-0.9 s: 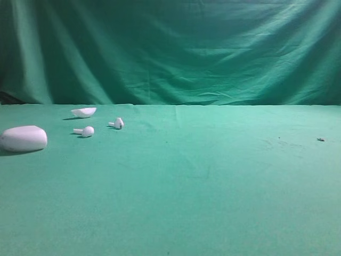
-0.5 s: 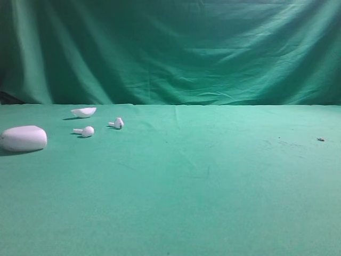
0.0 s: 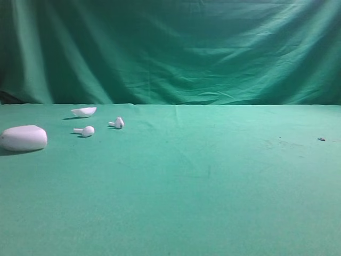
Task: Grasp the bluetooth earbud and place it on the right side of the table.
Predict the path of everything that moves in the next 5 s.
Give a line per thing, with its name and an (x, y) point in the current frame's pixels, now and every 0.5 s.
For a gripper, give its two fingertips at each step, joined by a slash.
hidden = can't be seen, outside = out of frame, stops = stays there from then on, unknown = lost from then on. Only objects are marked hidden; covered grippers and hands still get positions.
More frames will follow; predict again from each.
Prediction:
white bluetooth earbud: (117, 123) (117, 123) (117, 123) (117, 123) (117, 123) (117, 123) (116, 123) (114, 123) (123, 113) (169, 46) (222, 10)
black two-finger gripper: outside outside outside outside outside (101, 123)/(134, 118) (98, 131)/(128, 127) (104, 129)/(120, 127) (109, 127)/(120, 126) outside (222, 10)/(233, 9)

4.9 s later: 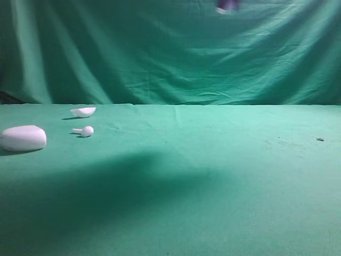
white bluetooth earbud: (222, 10) hidden hidden hidden (337, 138) (334, 139) stops
black two-finger gripper: (222, 10)/(233, 9) outside (340, 131)/(340, 131) (335, 135)/(340, 136) (329, 139)/(340, 140) (336, 143)/(340, 143) (322, 64)/(340, 63) outside outside outside outside

